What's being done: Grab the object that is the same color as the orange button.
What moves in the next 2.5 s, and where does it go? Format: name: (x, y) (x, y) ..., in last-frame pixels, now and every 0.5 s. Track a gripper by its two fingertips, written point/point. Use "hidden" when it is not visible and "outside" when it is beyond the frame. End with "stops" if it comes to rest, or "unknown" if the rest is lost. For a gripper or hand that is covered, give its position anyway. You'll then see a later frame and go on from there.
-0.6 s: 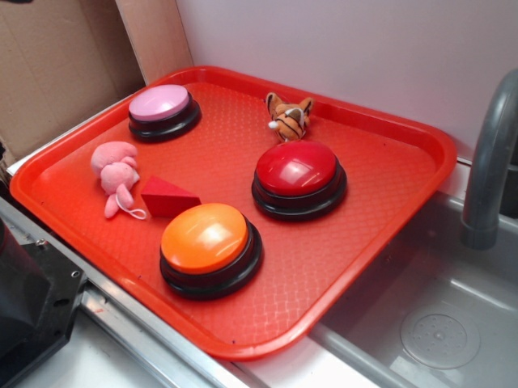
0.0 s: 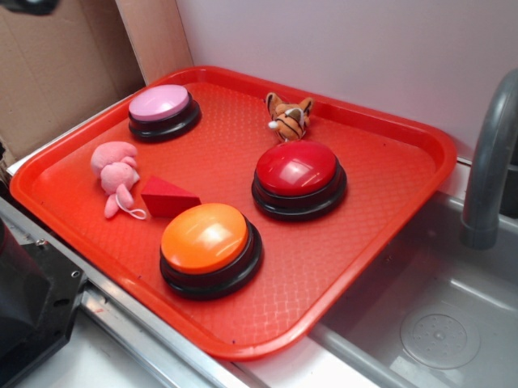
robot's right gripper: (5, 4)/(49, 10) (116, 38)/(174, 32) (206, 90)/(267, 88) (253, 115)/(310, 117) (270, 124)/(323, 128) (270, 125)/(306, 127)

